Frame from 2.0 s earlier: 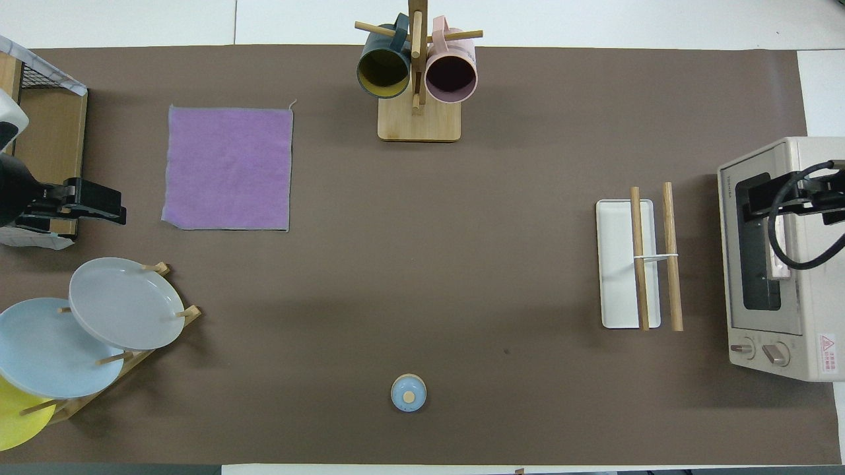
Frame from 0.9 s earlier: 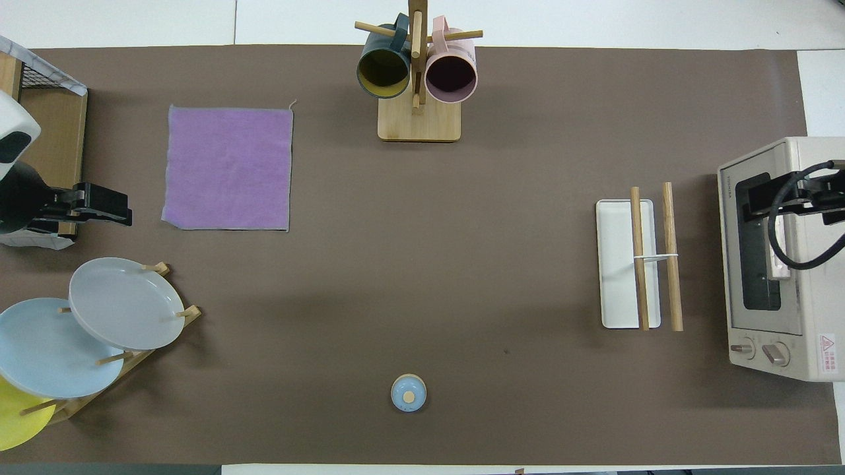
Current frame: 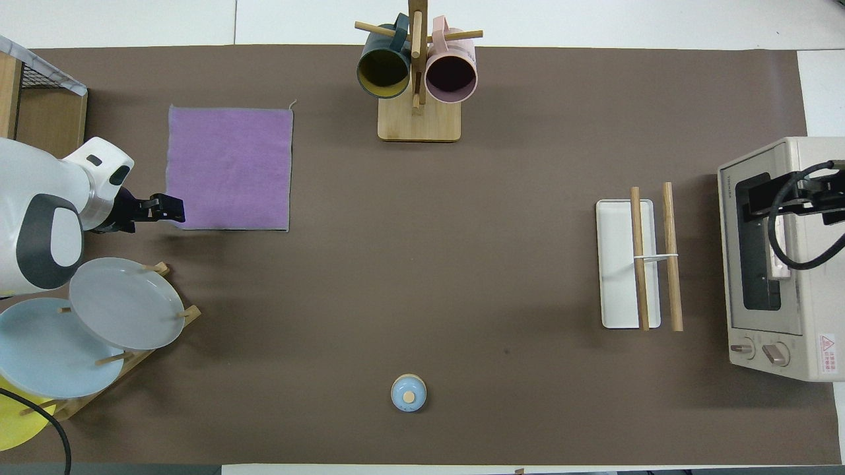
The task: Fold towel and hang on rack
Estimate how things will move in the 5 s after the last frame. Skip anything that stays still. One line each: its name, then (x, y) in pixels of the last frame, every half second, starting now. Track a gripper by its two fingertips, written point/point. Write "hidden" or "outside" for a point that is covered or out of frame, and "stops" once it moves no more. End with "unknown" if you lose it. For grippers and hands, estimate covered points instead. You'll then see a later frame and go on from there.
purple and grey towel: (228, 169) (228, 169) (228, 169) (228, 169) (228, 169) (228, 169) (228, 168) (277, 180) (285, 182) stops
robot's left gripper: (179, 214)/(133, 224) (189, 203)/(148, 215) (191, 208)/(159, 217) (185, 209)/(164, 215) (183, 209)/(165, 215) (172, 212)/(171, 213) (171, 202)/(170, 202) (289, 217)/(288, 217) (290, 220)/(287, 218) (286, 215)/(245, 202) (273, 203)/(231, 198)
robot's right gripper: (827, 215)/(752, 213) (827, 215)/(752, 213) (824, 215)/(749, 213) (824, 215)/(748, 214) (824, 215)/(748, 214) (824, 215)/(748, 214) (824, 215)/(748, 214) (824, 215)/(748, 214) (824, 215)/(748, 214) (820, 220)/(746, 218) (809, 232)/(737, 231)

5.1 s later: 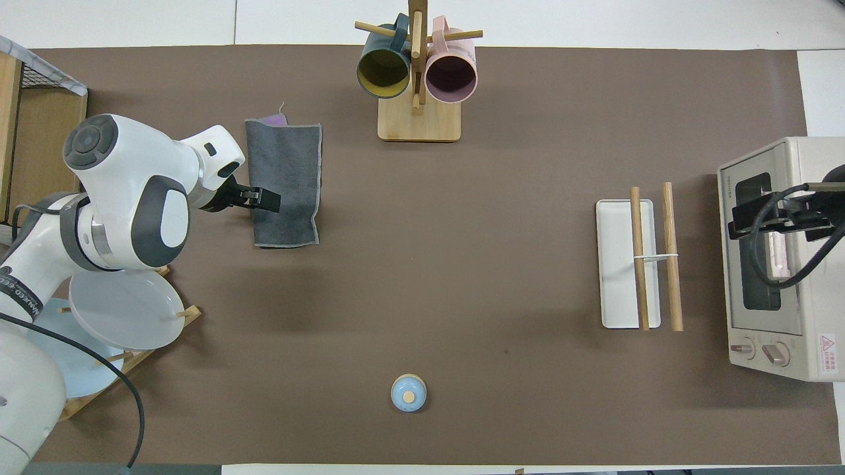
purple and grey towel: (285, 182) (285, 182) (285, 182) (283, 182) (276, 185) (275, 206) (308, 219) (371, 237) (401, 229) (404, 233) (401, 238)
robot's left gripper: (275, 204)/(233, 199) (278, 211)/(244, 209) (276, 215)/(253, 213) (264, 214)/(263, 214) (249, 199)/(249, 199) (255, 194)/(254, 195) (304, 212)/(304, 213) (369, 215)/(369, 216) (406, 216)/(407, 218) stops
robot's right gripper: (809, 232)/(737, 230) (803, 228)/(731, 227) (798, 225)/(726, 225) (745, 219)/(680, 220) (689, 220)/(628, 219) (635, 234)/(586, 209) (558, 235)/(539, 173) (490, 250)/(488, 179) (449, 277)/(448, 209) (437, 265)/(439, 201) (418, 244)/(418, 207)

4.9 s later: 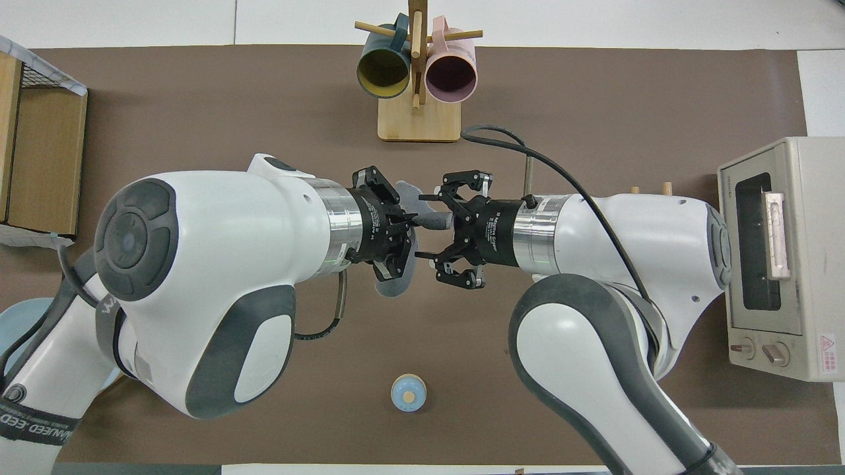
purple and grey towel: (401, 236) (404, 241) (463, 242) (582, 255) (637, 251) (656, 245) (660, 245) (654, 245) (644, 243) stops
robot's left gripper: (411, 217)/(412, 218) (412, 218)/(412, 219) (408, 202)/(417, 241) (351, 165)/(348, 232) (252, 152)/(224, 206) (208, 175)/(154, 205) (164, 198)/(94, 207) (153, 228)/(81, 232) (155, 216)/(85, 222) (155, 213)/(85, 219) (147, 213)/(77, 217)
robot's right gripper: (420, 252)/(424, 198) (416, 228)/(415, 226) (480, 235)/(479, 233) (594, 238)/(593, 238) (682, 233)/(681, 233) (709, 239)/(707, 239) (719, 250)/(717, 250) (745, 250)/(704, 248) (798, 229)/(732, 232) (821, 227)/(746, 235) (836, 217)/(758, 225)

